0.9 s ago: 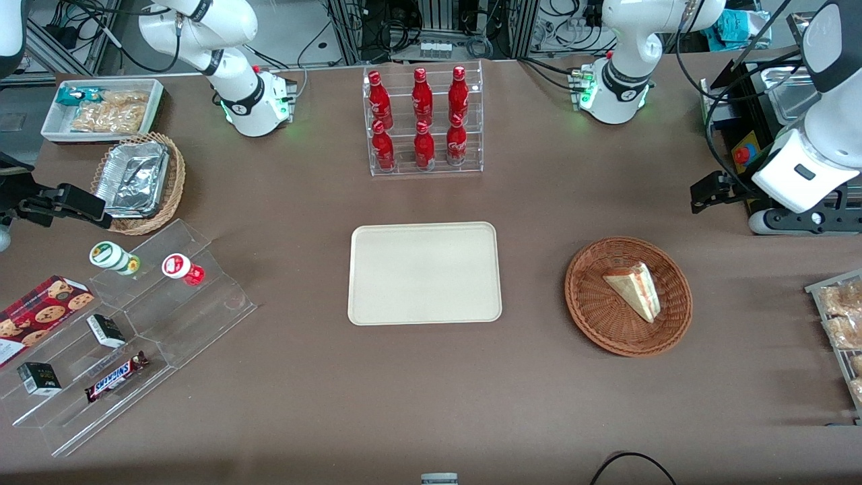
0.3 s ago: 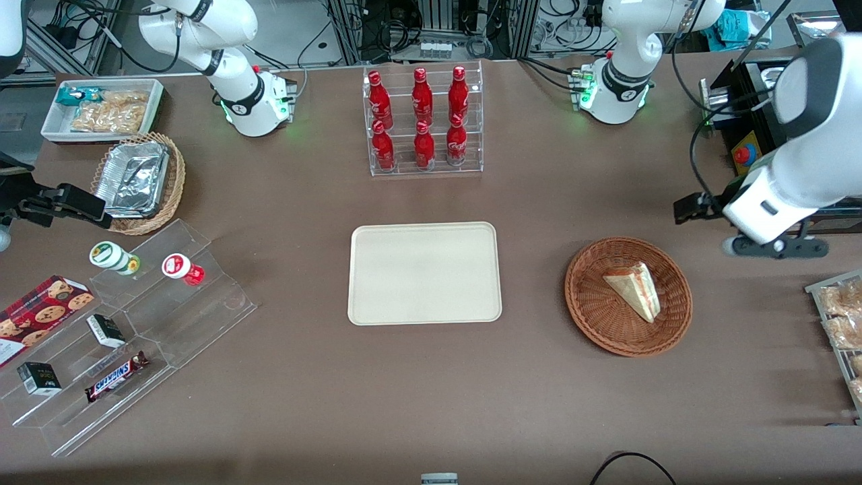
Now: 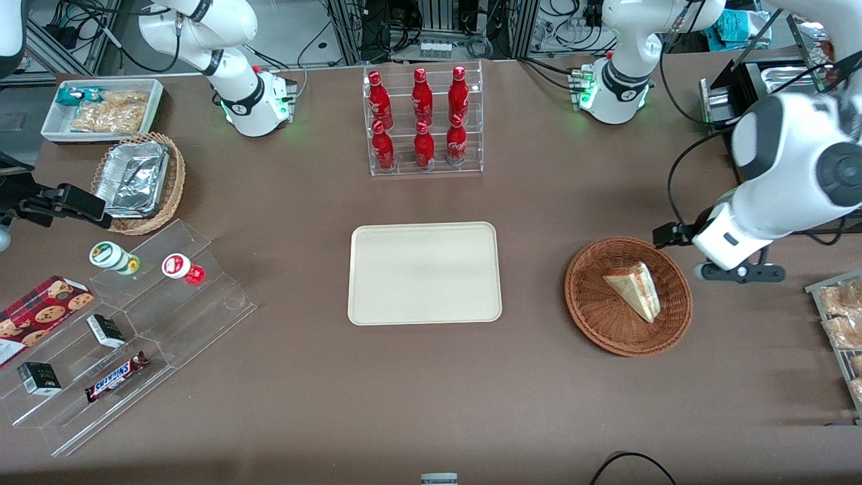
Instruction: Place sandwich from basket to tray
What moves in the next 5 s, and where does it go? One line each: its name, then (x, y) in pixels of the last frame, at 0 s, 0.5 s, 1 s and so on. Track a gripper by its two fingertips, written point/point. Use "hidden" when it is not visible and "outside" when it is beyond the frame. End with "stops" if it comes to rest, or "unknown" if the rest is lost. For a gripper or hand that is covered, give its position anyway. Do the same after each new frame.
triangular sandwich: (636, 290) (636, 290) (636, 290) (636, 290) (641, 287) (603, 289) (539, 290) (488, 280) (436, 269) (424, 266) (423, 265)
gripper: (660, 243)/(705, 244) (638, 264)/(676, 258) (638, 280)/(660, 255) (624, 291)/(639, 265) (630, 280)/(636, 273) (614, 272)/(619, 269) (528, 269)/(534, 267) (460, 260)/(466, 259) (427, 253)/(432, 252) (421, 250)/(429, 249) (404, 255)/(438, 247)

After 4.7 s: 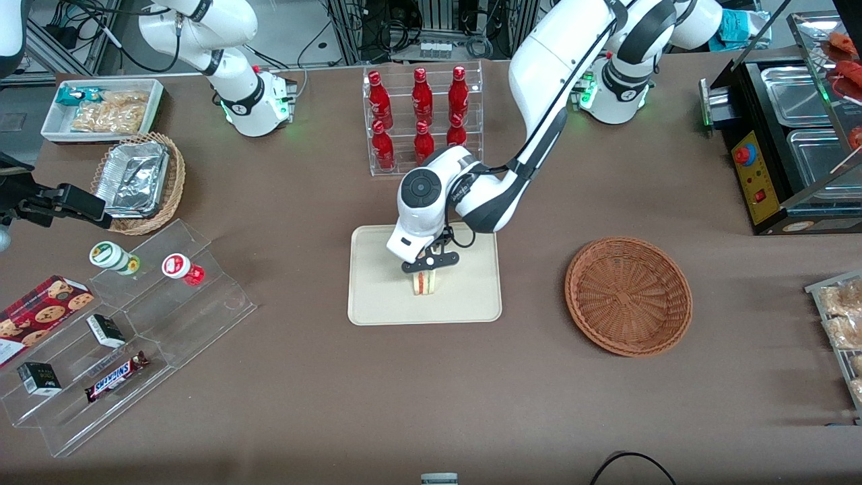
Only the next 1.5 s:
gripper: (416, 252)/(432, 248) (413, 249)/(450, 240) (476, 257)/(516, 243) (562, 246)/(604, 236)

